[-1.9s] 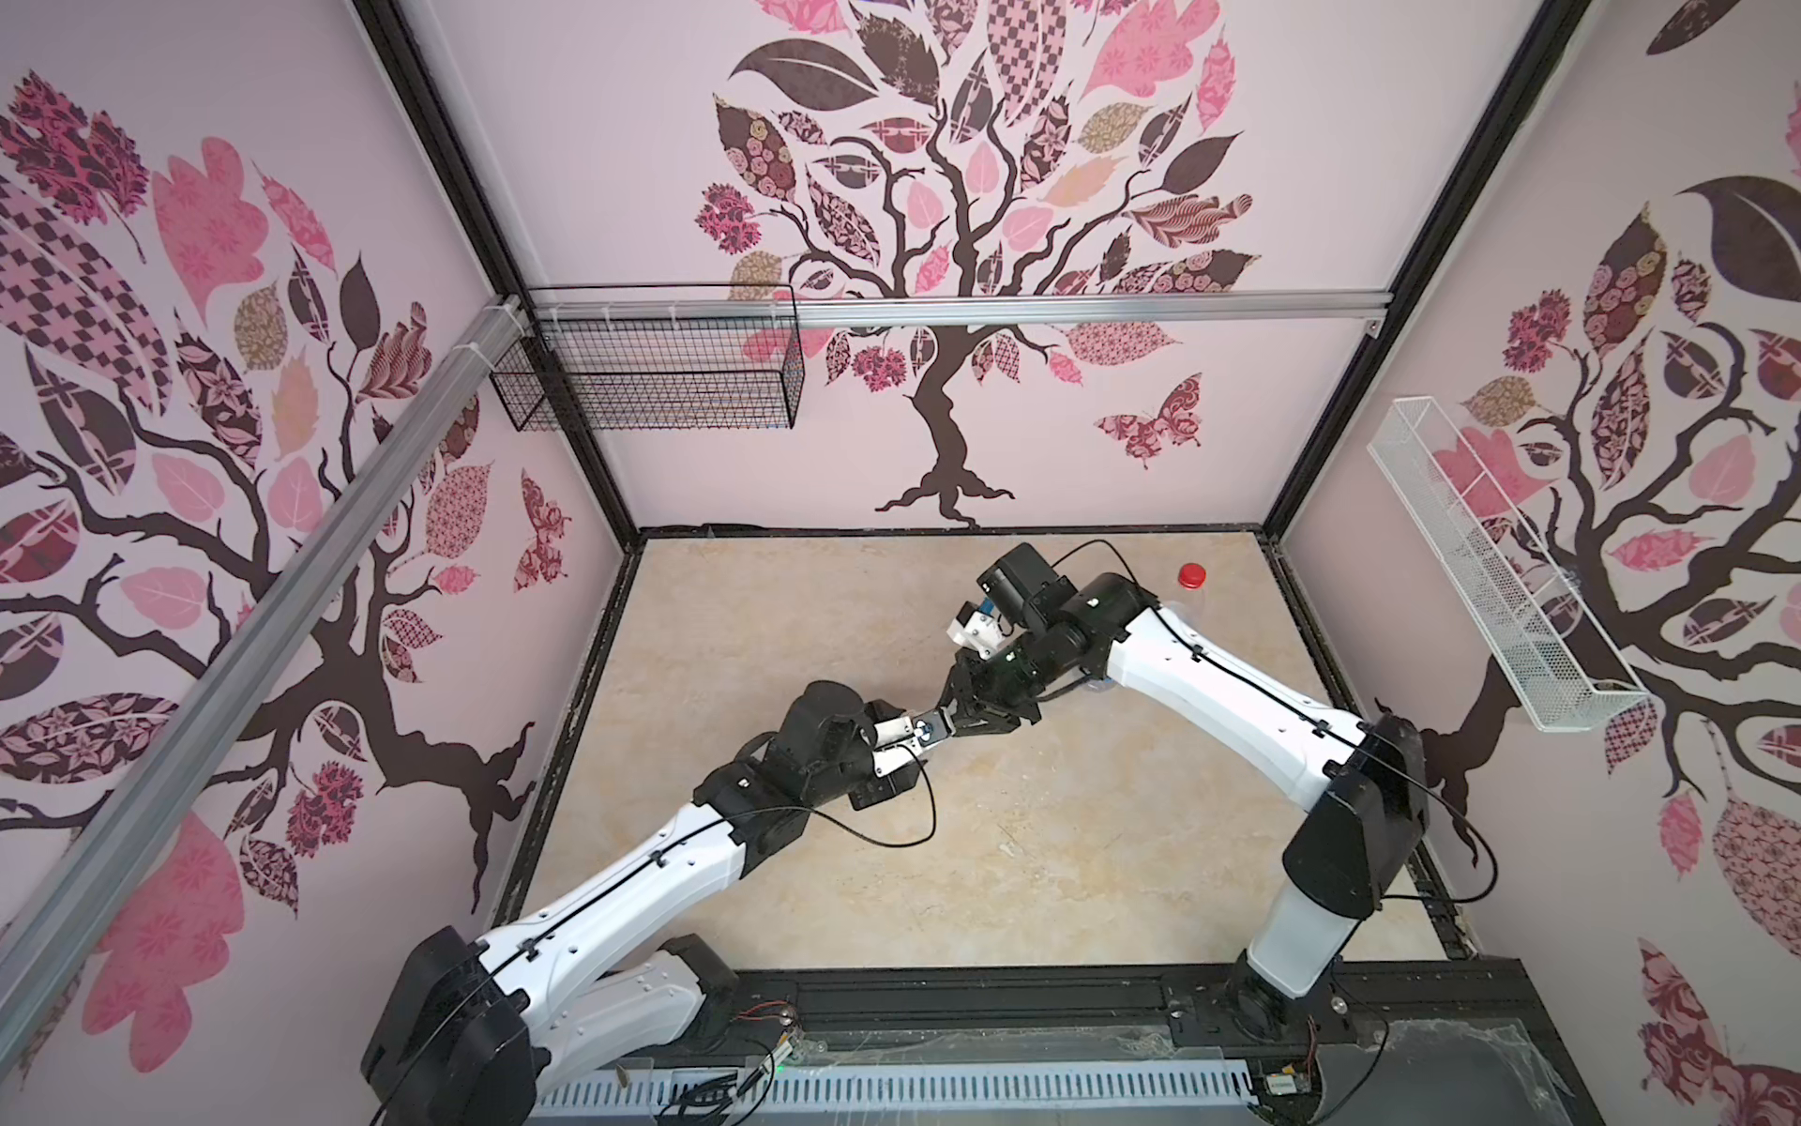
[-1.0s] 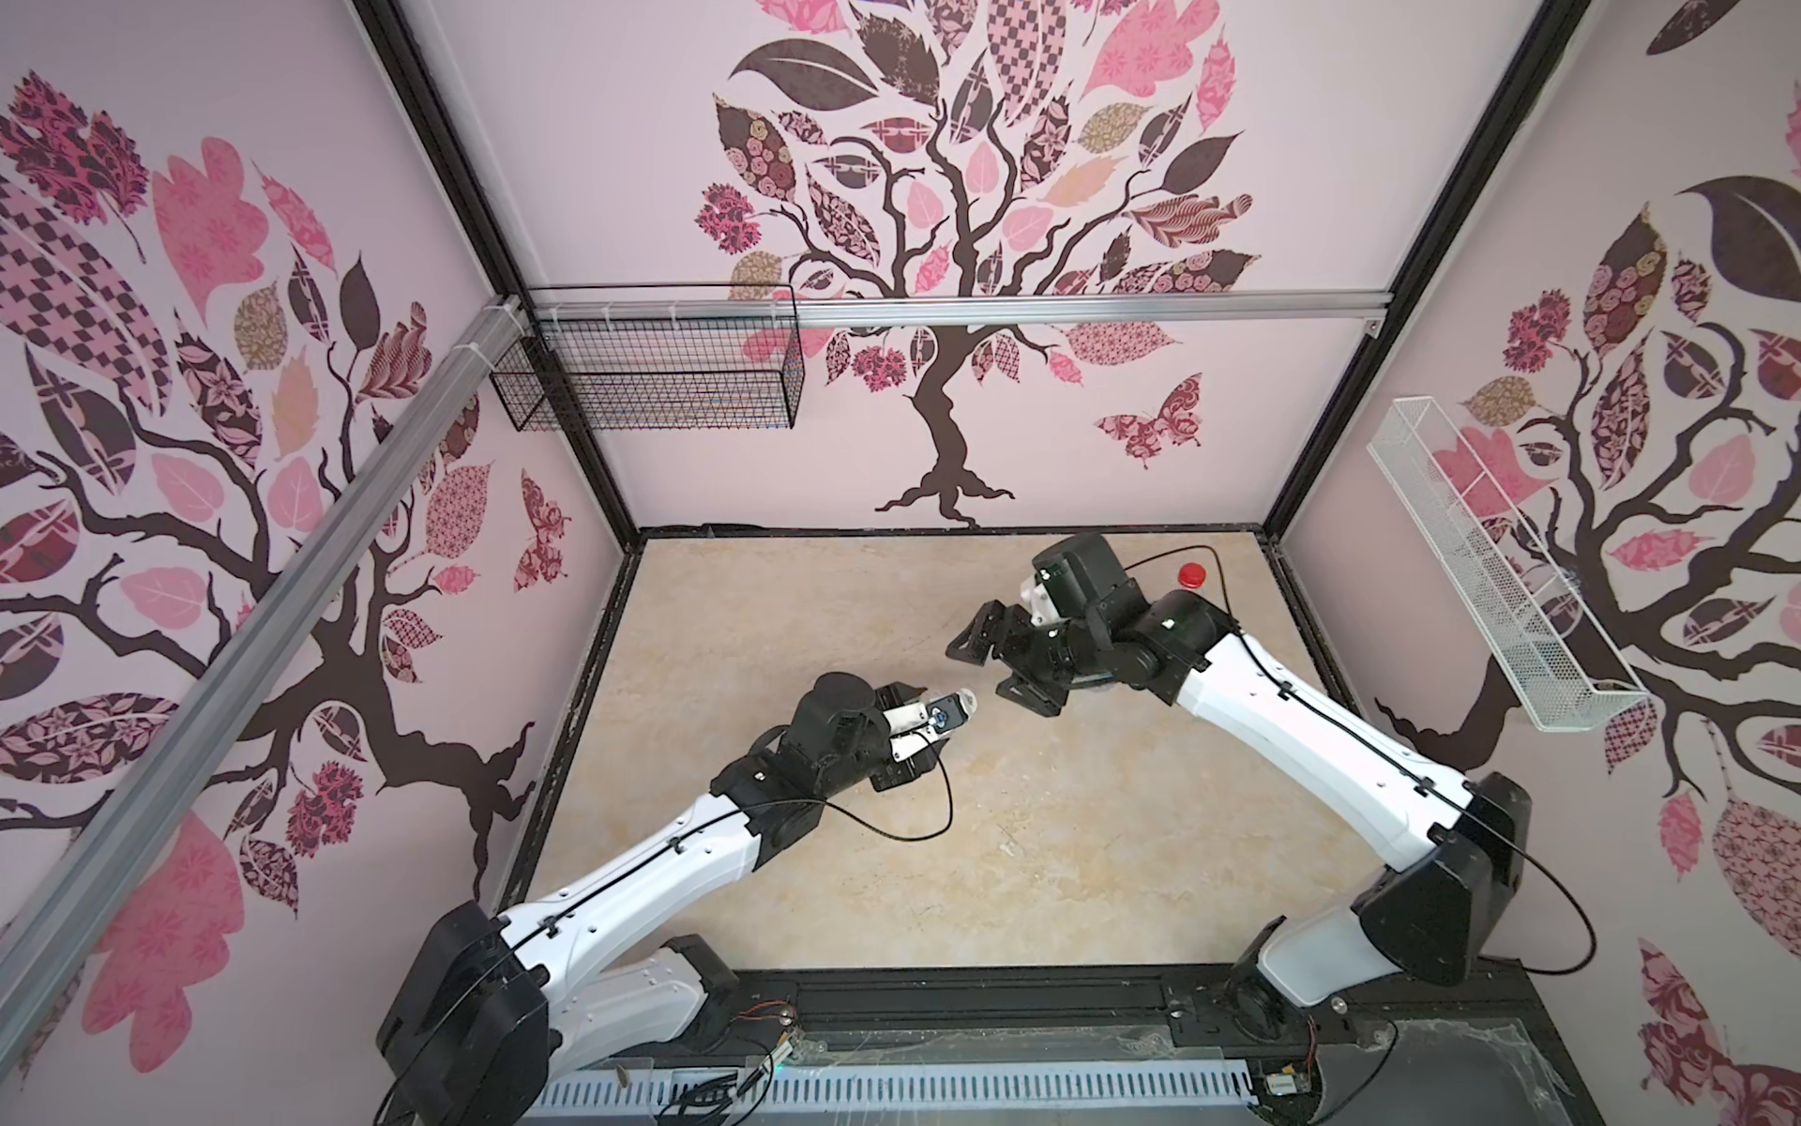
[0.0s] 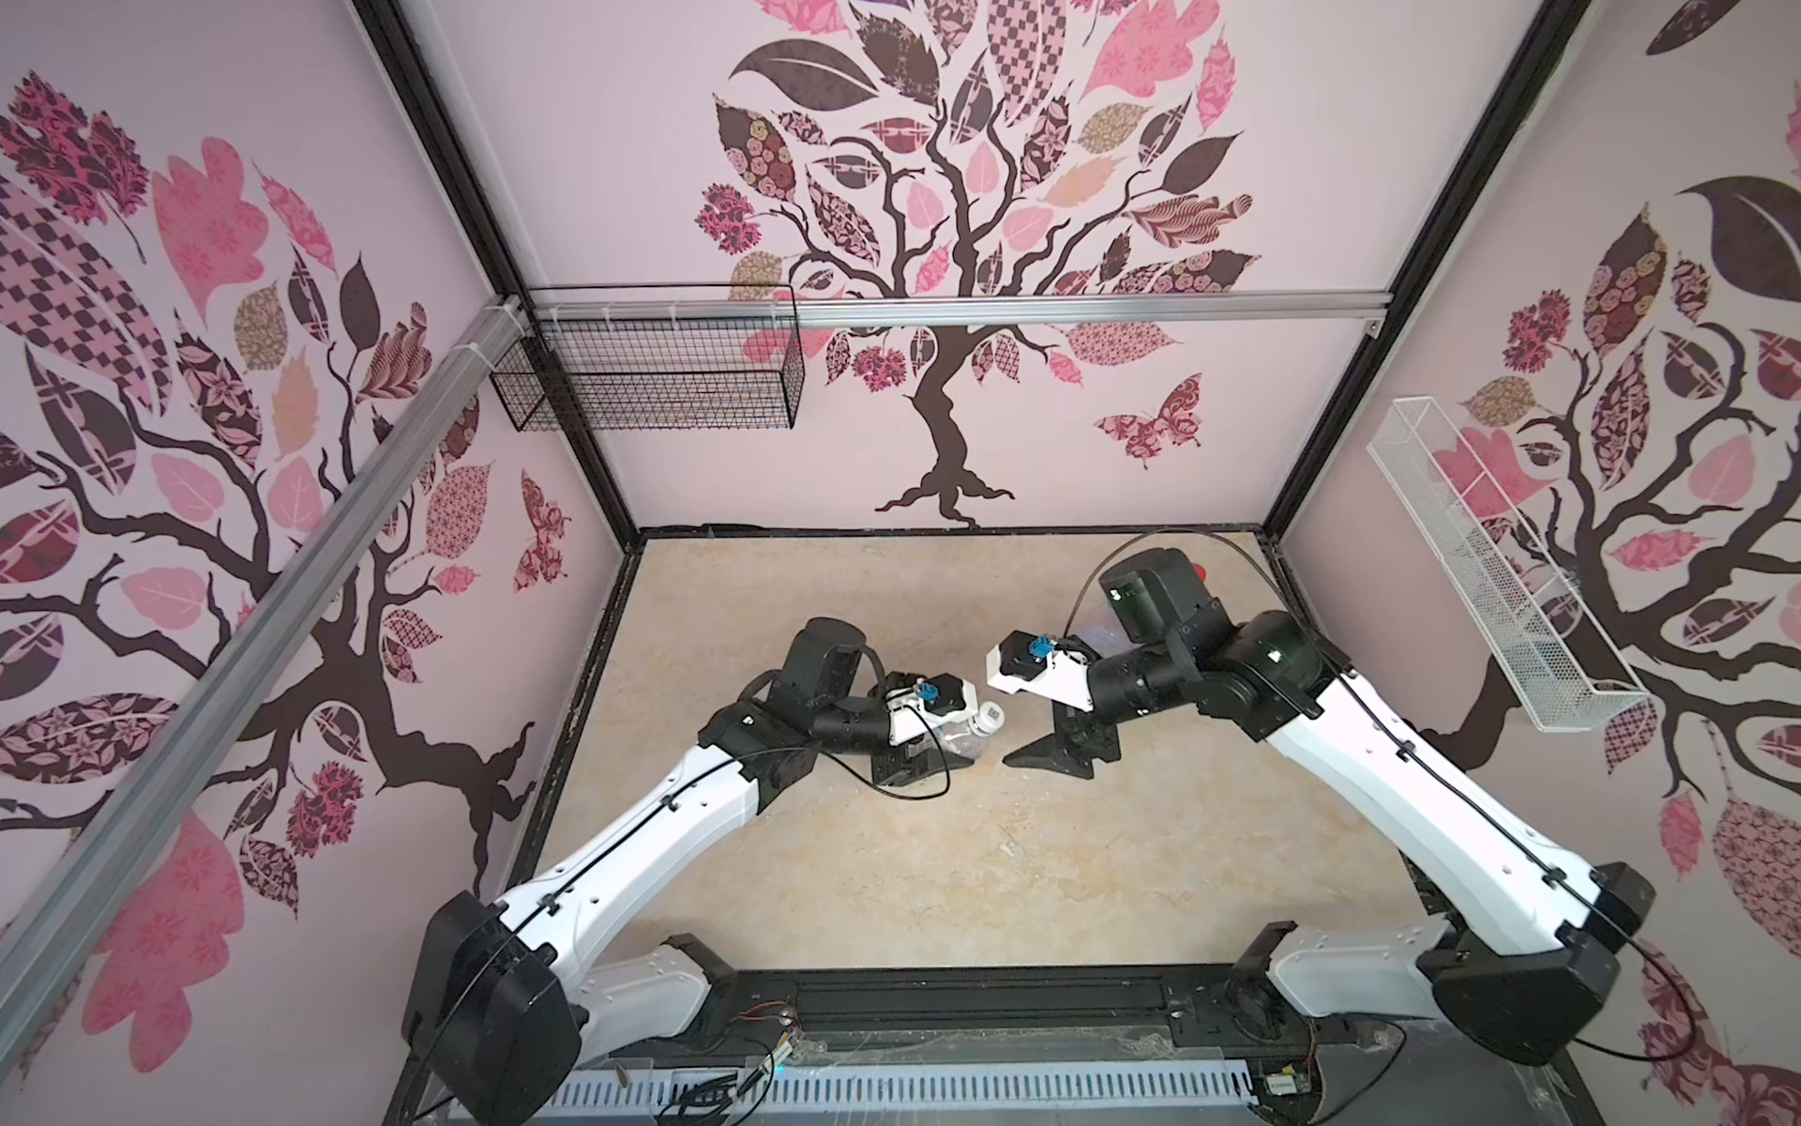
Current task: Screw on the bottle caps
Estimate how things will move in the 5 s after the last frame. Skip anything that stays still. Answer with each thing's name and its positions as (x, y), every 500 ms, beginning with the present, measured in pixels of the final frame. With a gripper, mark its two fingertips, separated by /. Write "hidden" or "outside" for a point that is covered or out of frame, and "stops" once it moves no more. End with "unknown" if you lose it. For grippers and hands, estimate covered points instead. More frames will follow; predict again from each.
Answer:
robot's right gripper: (1006, 762)/(1002, 690) (990, 754)/(980, 700) (993, 748)/(986, 706) stops

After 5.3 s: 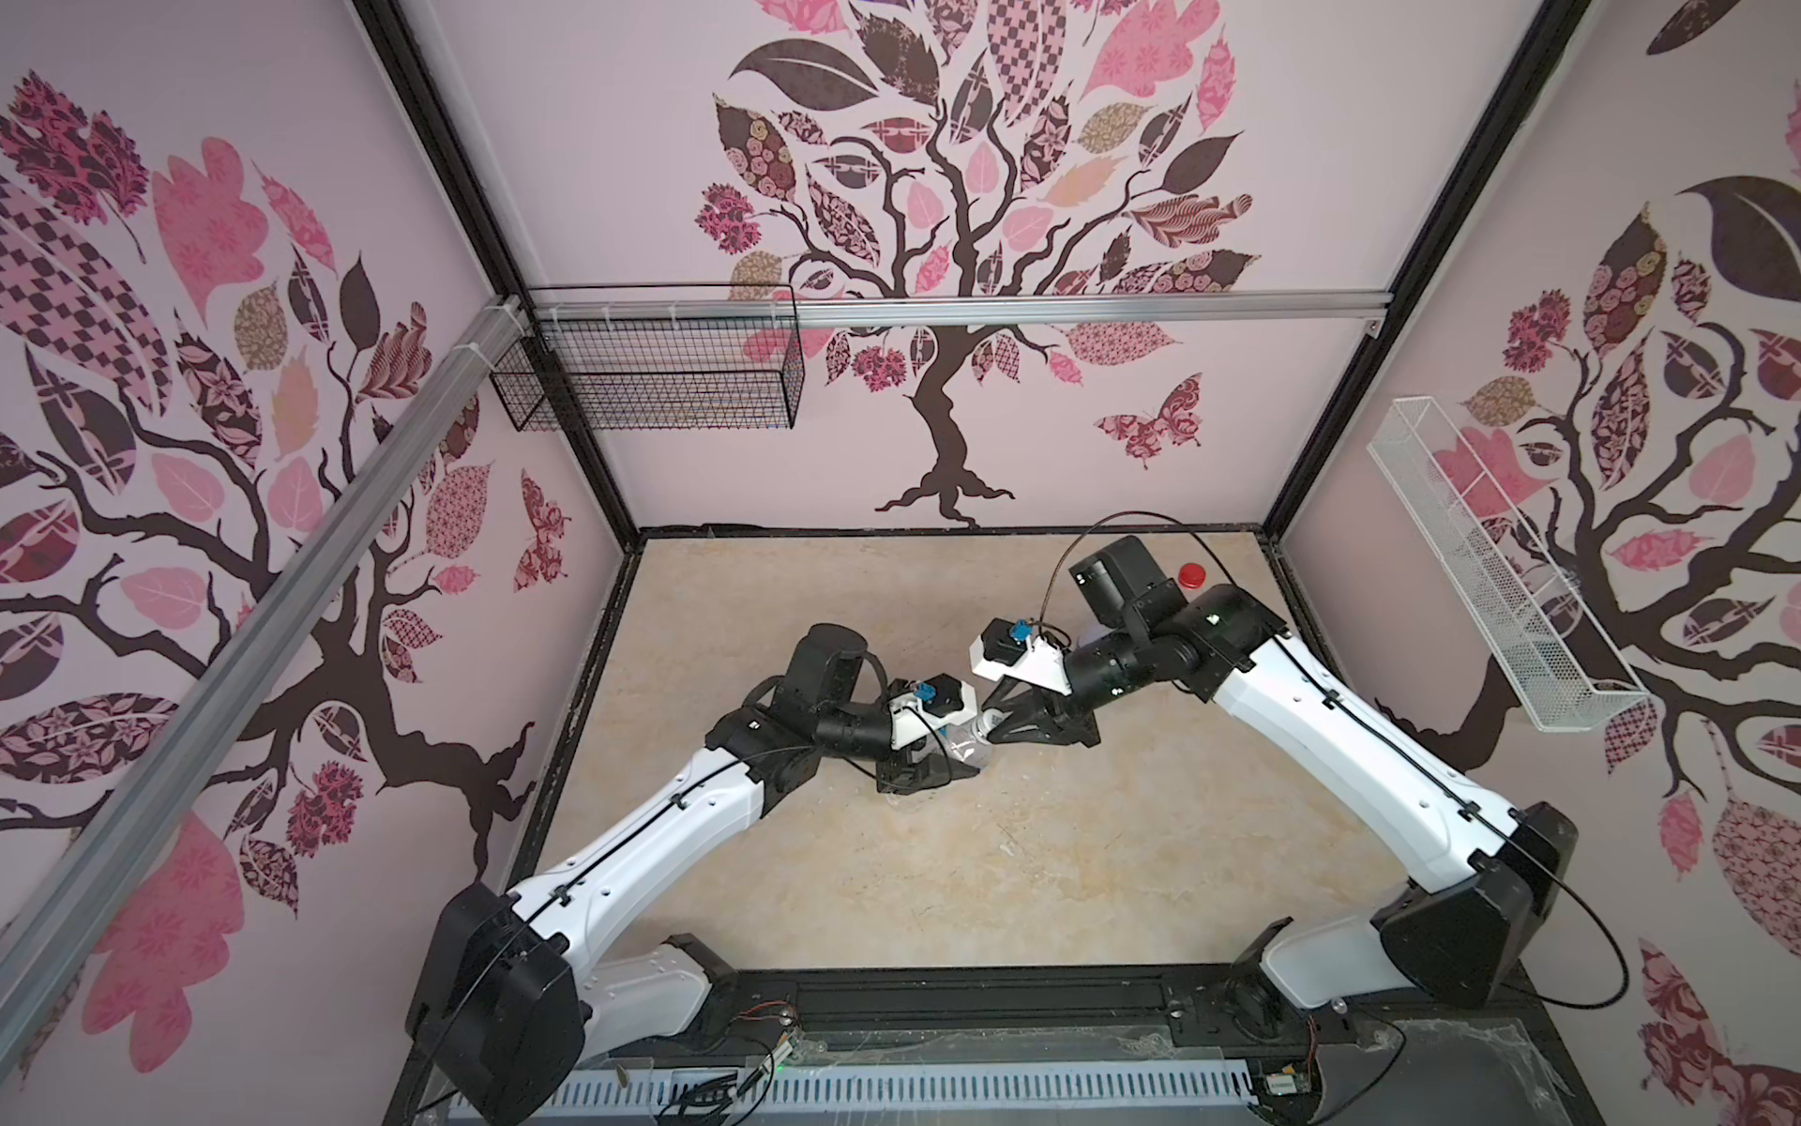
clear bottle with white cap: (943, 746) (943, 741) (938, 727) (930, 715) (923, 707) (930, 716) (941, 734) stops
robot's left gripper: (969, 720)/(974, 766) (966, 722)/(973, 767) (958, 701)/(971, 745) (941, 682)/(960, 723) (936, 672)/(957, 712) (933, 687)/(950, 727) (969, 708)/(973, 752) stops
robot's right gripper: (990, 740)/(986, 714) (988, 740)/(985, 716) (981, 719)/(983, 696) (962, 691)/(974, 674) (958, 673)/(980, 664) (1008, 665)/(1044, 631) (1008, 725)/(1004, 671) (1001, 741)/(990, 692) (995, 738)/(987, 711) stops

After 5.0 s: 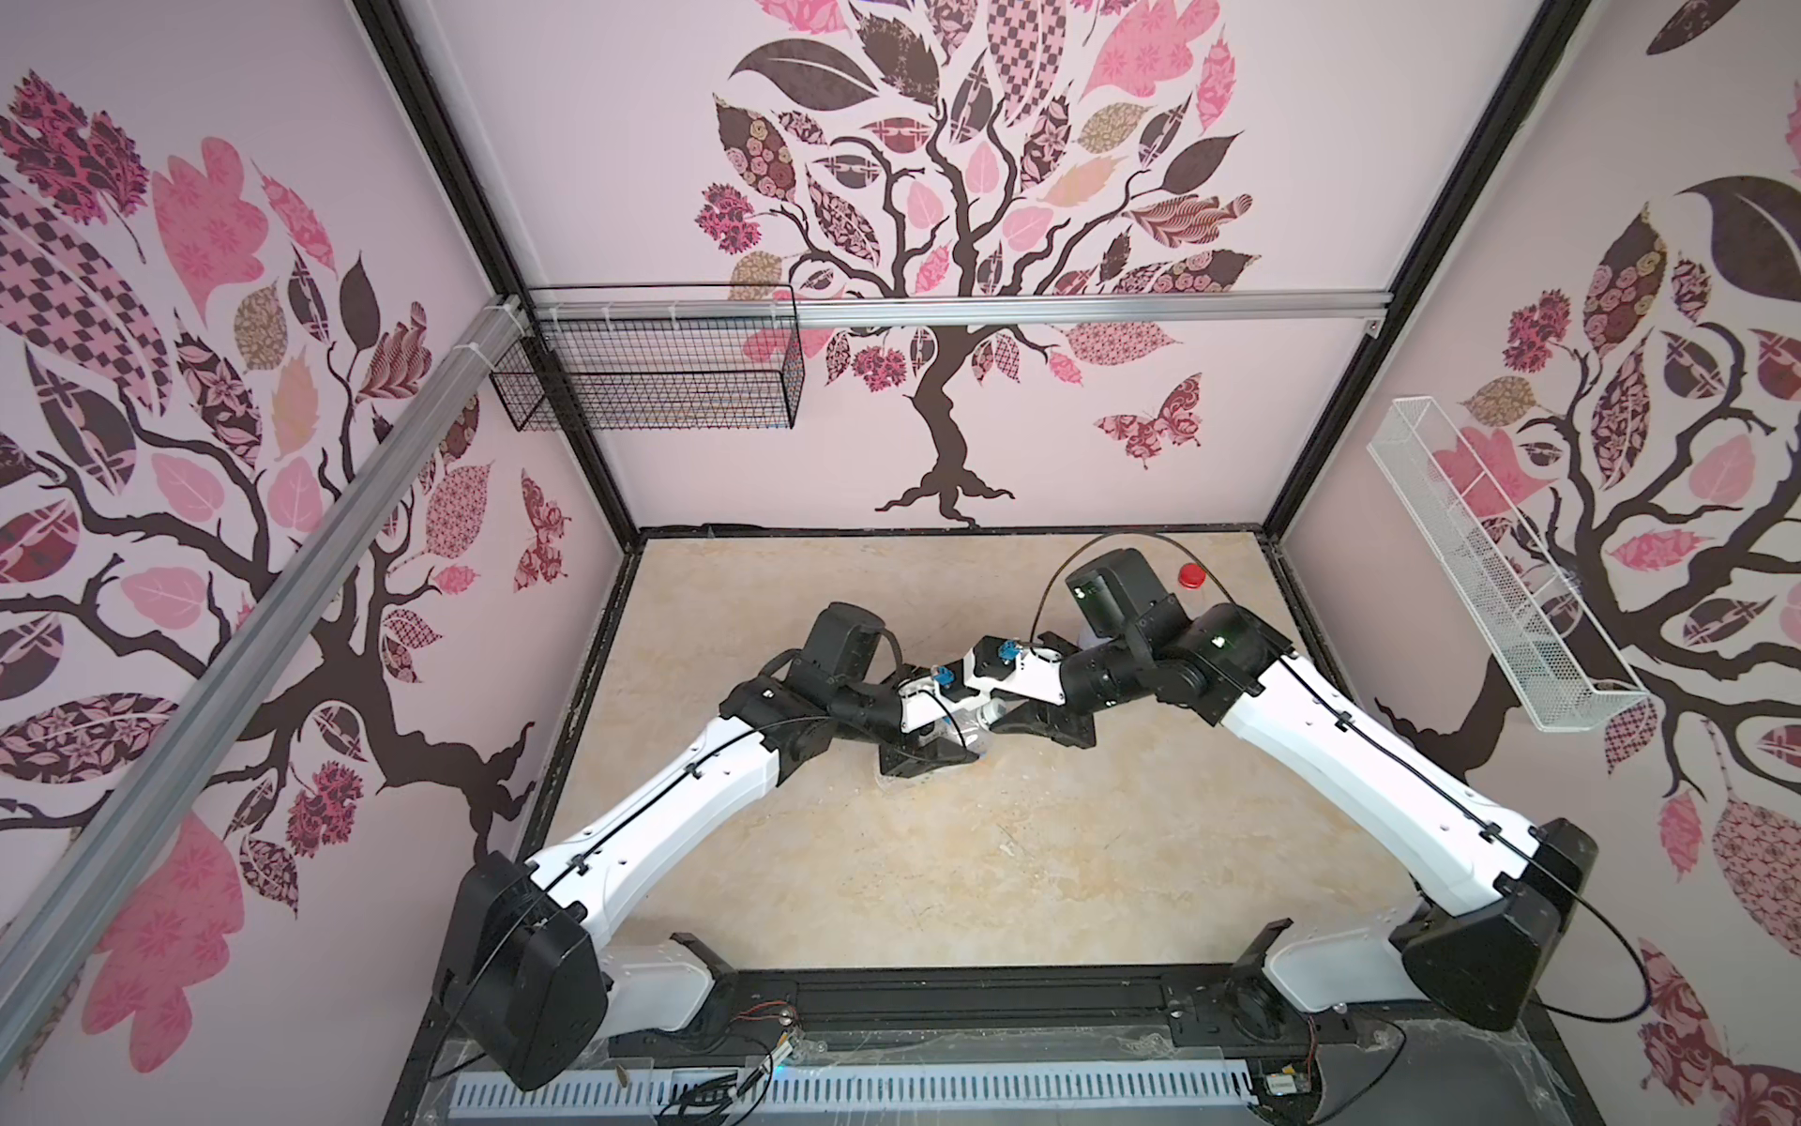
clear bottle with white cap: (940, 735) (943, 726) (937, 729) (925, 721) (912, 713) (921, 728) (931, 744) (925, 742) (914, 736) (904, 729) (898, 722)
robot's left gripper: (966, 708)/(973, 752) (969, 692)/(976, 738) (956, 700)/(964, 744) (934, 687)/(948, 728) (936, 686)/(949, 724) (939, 712)/(946, 749) (955, 729)/(956, 767) (957, 734)/(957, 772) (943, 723)/(949, 761) (927, 691)/(938, 728) (913, 693)/(923, 728)
robot's right gripper: (991, 728)/(990, 703) (1005, 716)/(1005, 690) (989, 725)/(991, 701) (962, 695)/(976, 685) (968, 679)/(1000, 687) (1016, 749)/(1030, 678) (1001, 761)/(989, 703) (986, 749)/(980, 723) (975, 734)/(976, 713) (960, 691)/(976, 689) (968, 655)/(988, 669)

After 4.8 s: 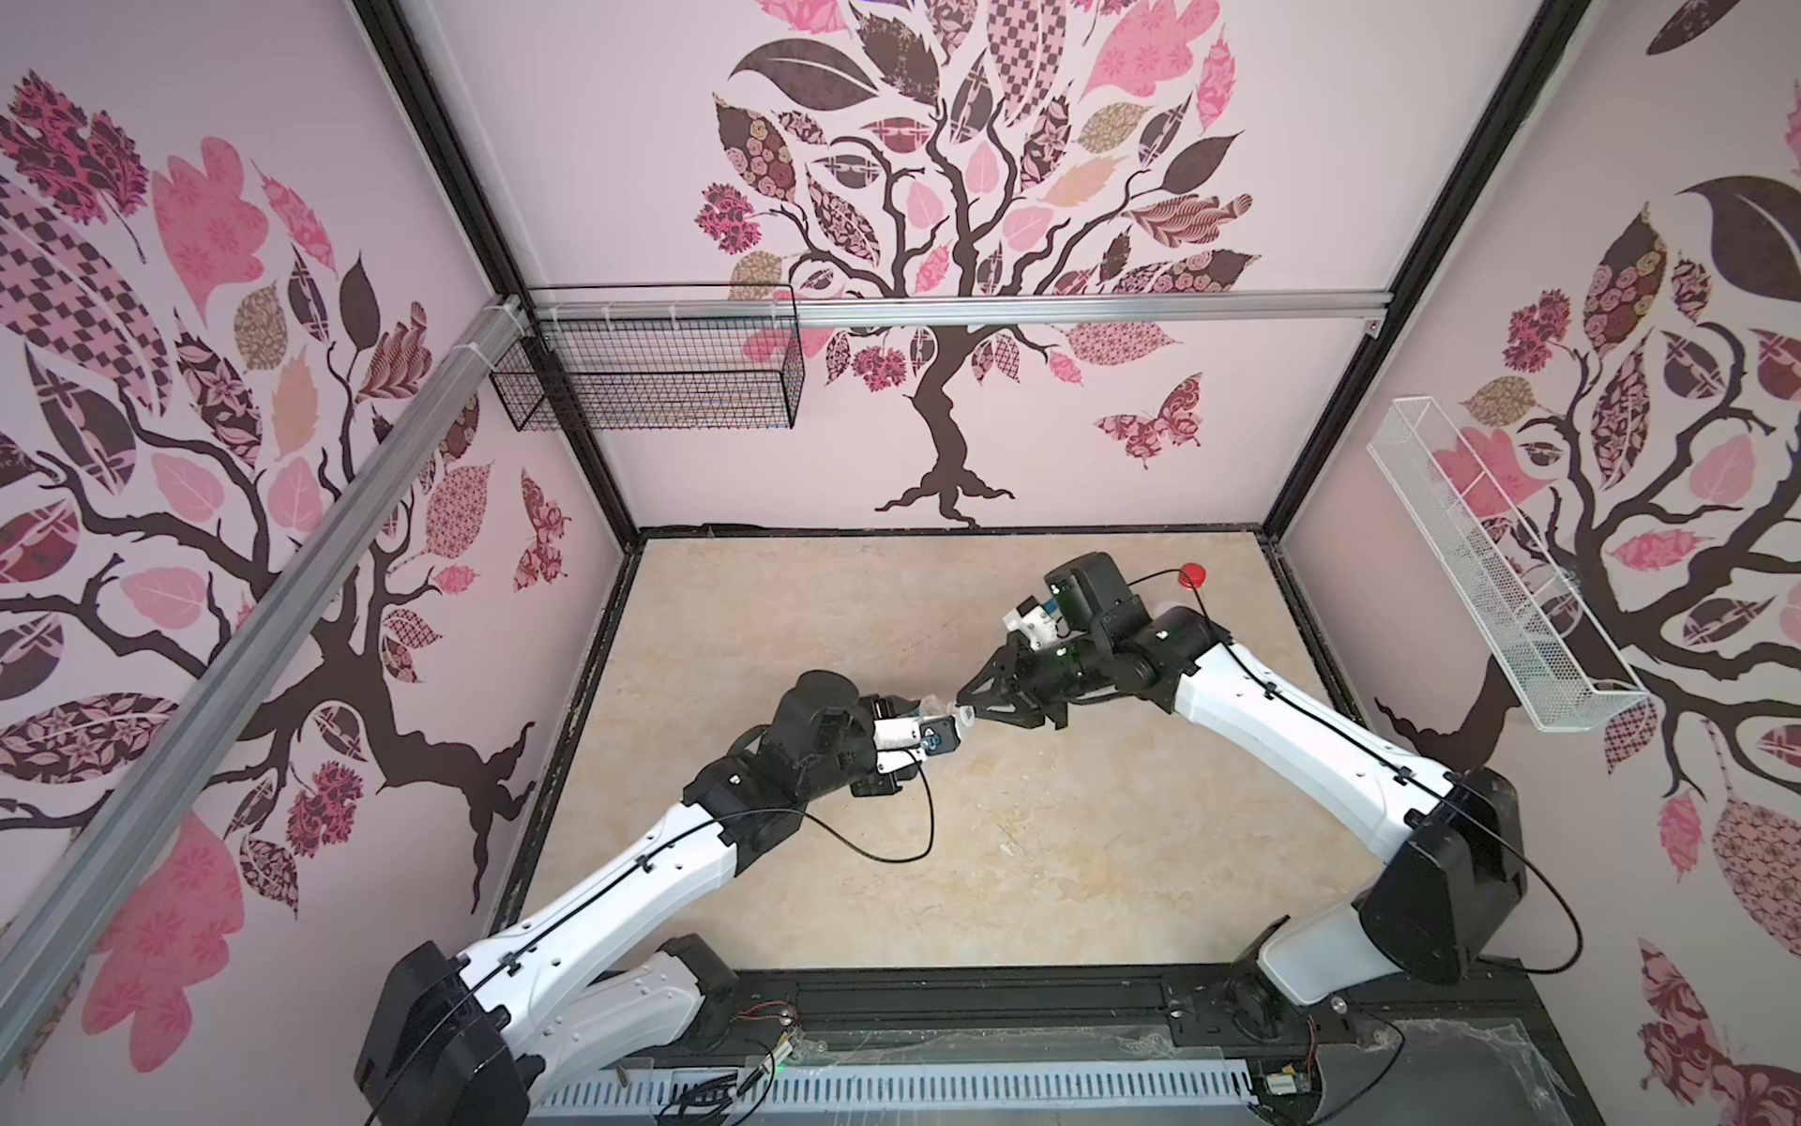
robot's right gripper: (962, 695)/(974, 706) (1010, 717)/(1025, 674) (990, 757)/(977, 702) (981, 746)/(974, 722) (975, 756)/(967, 719) (974, 751)/(968, 726) (961, 724)/(970, 707) (950, 683)/(965, 695) (975, 709)/(996, 672) (982, 754)/(975, 712) (983, 759)/(975, 731)

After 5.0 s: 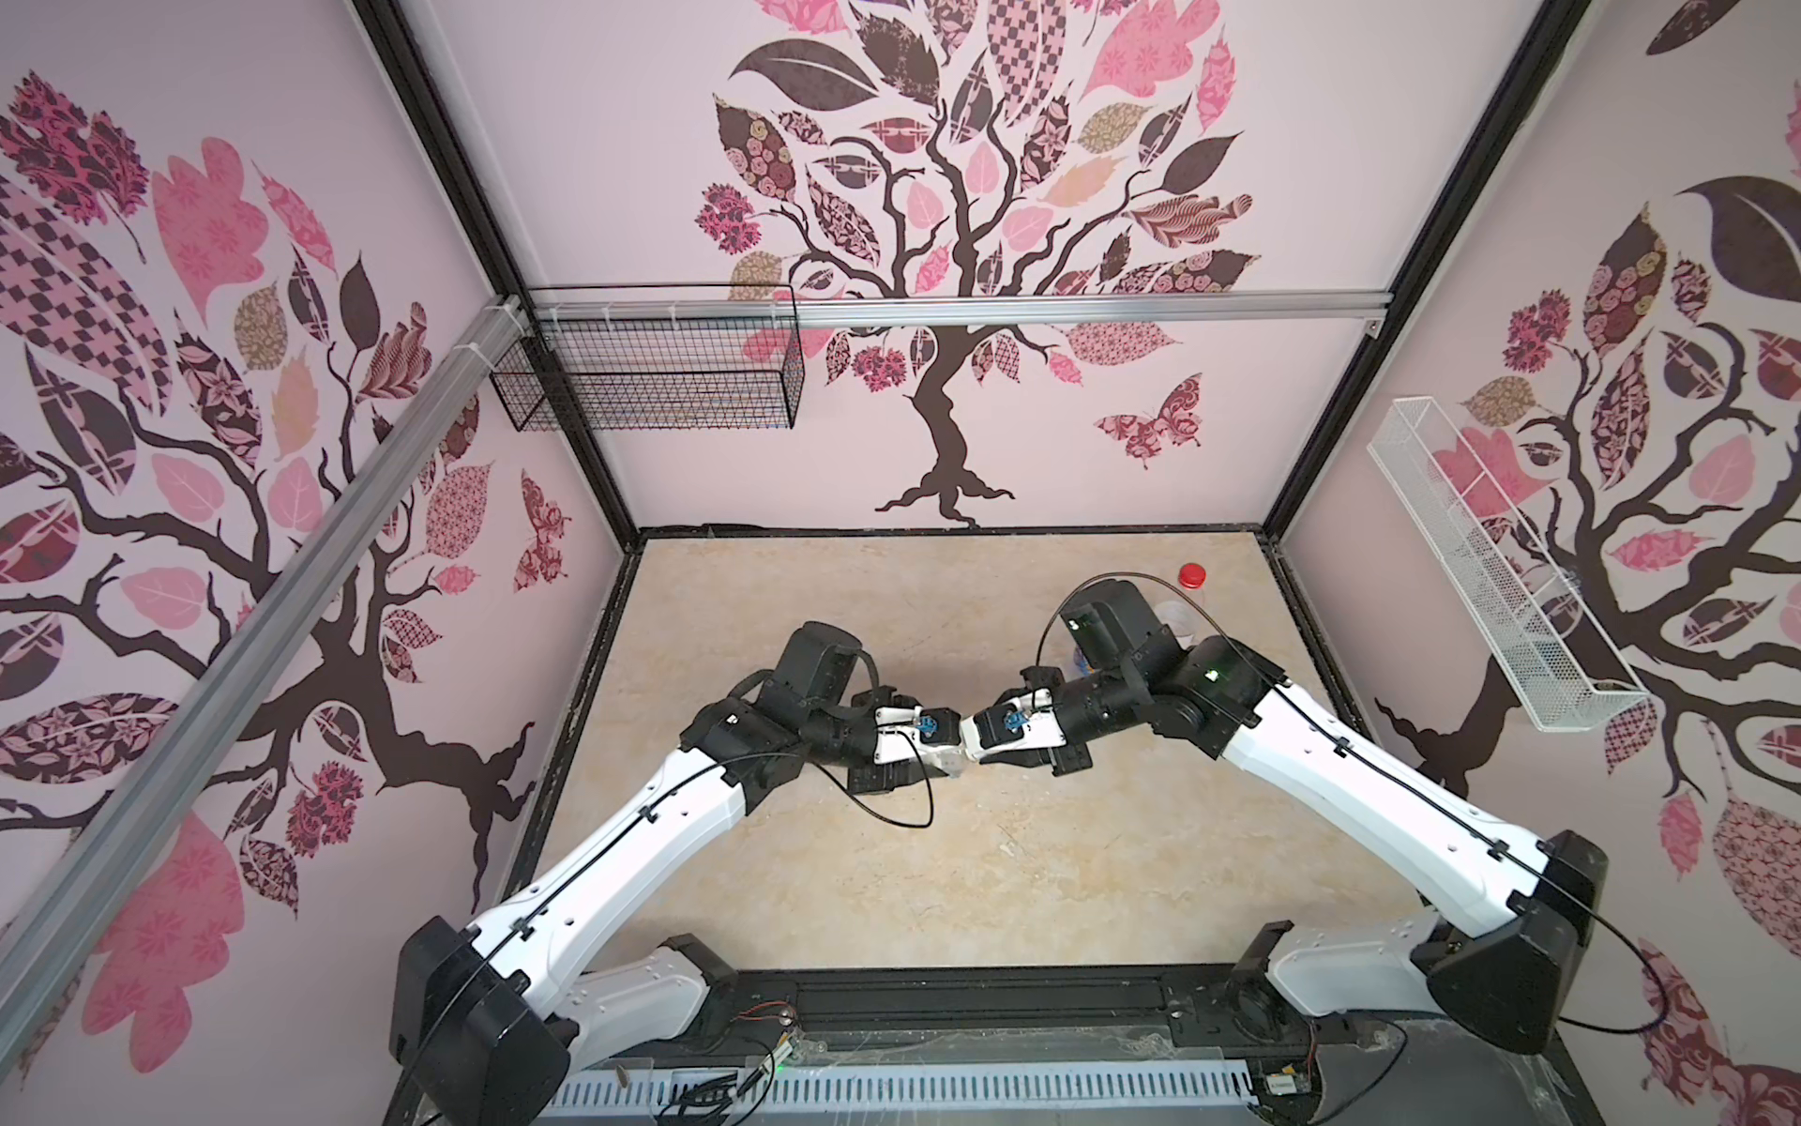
robot's left gripper: (943, 730)/(943, 768) (946, 731)/(947, 769) (939, 726)/(942, 764) (922, 685)/(931, 720) (919, 676)/(929, 710) (934, 723)/(937, 759) (945, 729)/(946, 766) (942, 731)/(943, 768) (932, 714)/(937, 750) (922, 715)/(931, 749) (944, 702)/(958, 734)
robot's right gripper: (983, 759)/(975, 731) (982, 764)/(972, 730) (970, 751)/(967, 727) (948, 690)/(963, 692) (952, 670)/(967, 681) (994, 738)/(997, 688) (985, 755)/(975, 722) (977, 755)/(971, 730) (952, 700)/(952, 700) (985, 656)/(1008, 647) (953, 704)/(982, 688)

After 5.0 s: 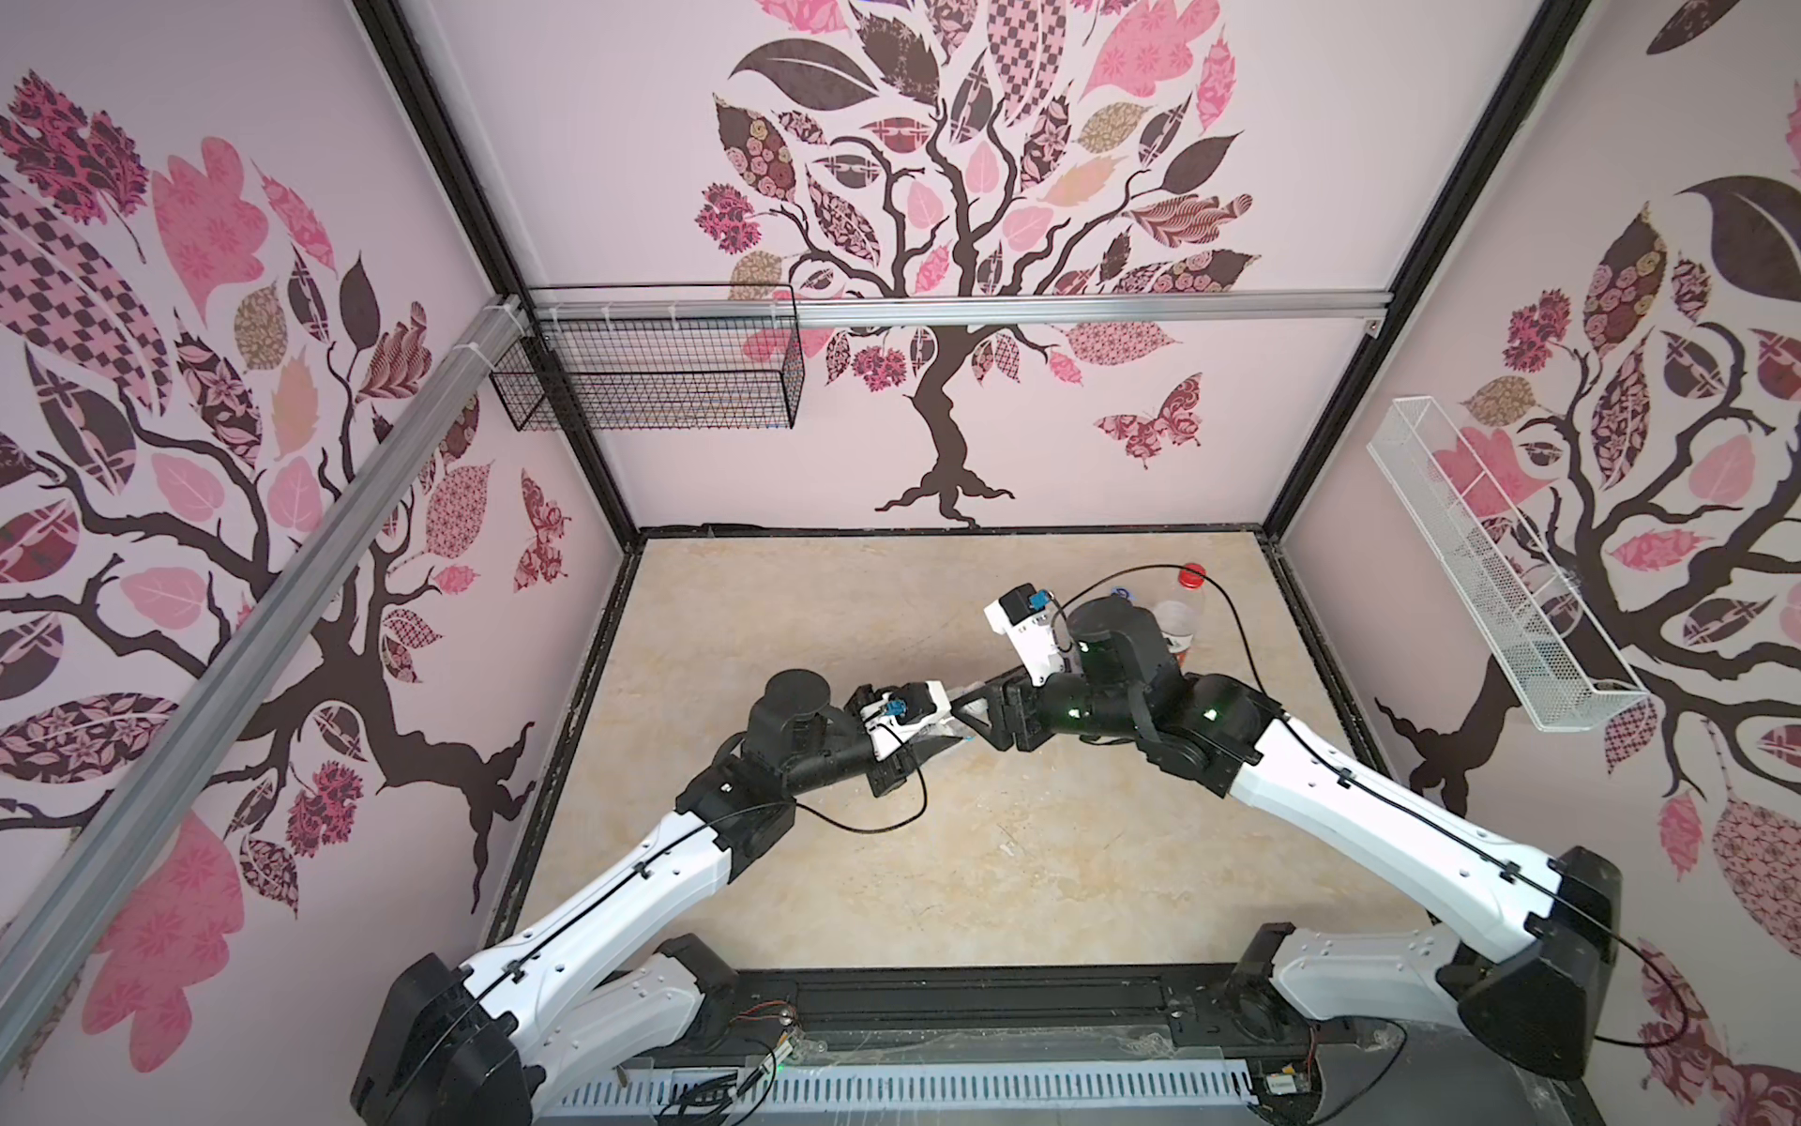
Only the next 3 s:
clear bottle with white cap: (915, 735) (926, 729) (1007, 659) (999, 684) stops
robot's left gripper: (944, 702)/(958, 734) (932, 679)/(962, 732) (815, 659)/(878, 700) (780, 679)/(848, 706) (780, 680)/(848, 707) (757, 671)/(829, 681) (678, 693)/(747, 680)
robot's right gripper: (953, 704)/(982, 688) (955, 680)/(972, 671) (999, 630)/(1018, 620) (989, 643)/(1010, 634) (977, 650)/(1014, 633) (1128, 612)/(1204, 604) (1152, 684)/(1221, 690)

